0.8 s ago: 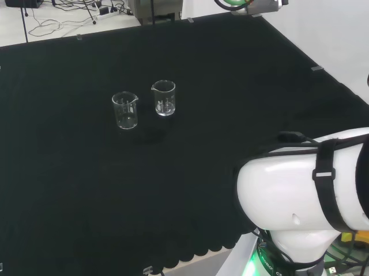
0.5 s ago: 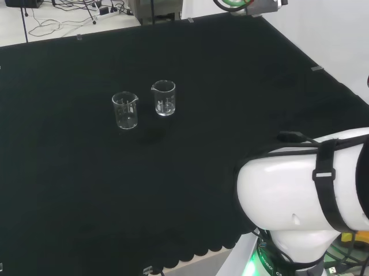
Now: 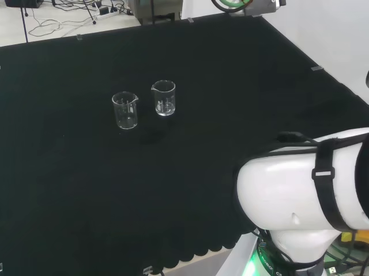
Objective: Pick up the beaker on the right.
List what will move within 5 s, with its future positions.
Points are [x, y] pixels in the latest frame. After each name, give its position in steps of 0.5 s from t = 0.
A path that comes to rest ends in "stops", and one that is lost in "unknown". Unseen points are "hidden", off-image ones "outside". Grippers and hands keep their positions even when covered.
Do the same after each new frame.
robot's hand: outside outside outside [195, 6] [192, 32] [192, 37] [184, 65] [180, 73] [178, 80] [176, 84] [172, 87]

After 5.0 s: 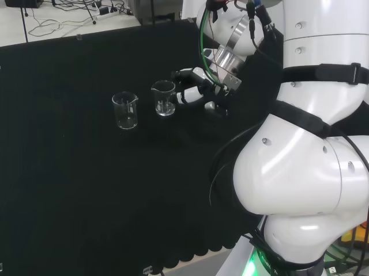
clear glass beaker with liquid: [164, 98] [164, 98] [164, 98] [164, 98] [164, 98] [164, 98] [164, 98] [164, 97] [164, 98] [164, 92] [165, 85]
robot's hand: [172, 87] [168, 89] [165, 88] [163, 89] [164, 92] [162, 93] [161, 91] [160, 94] [160, 94] [159, 90] [160, 80]

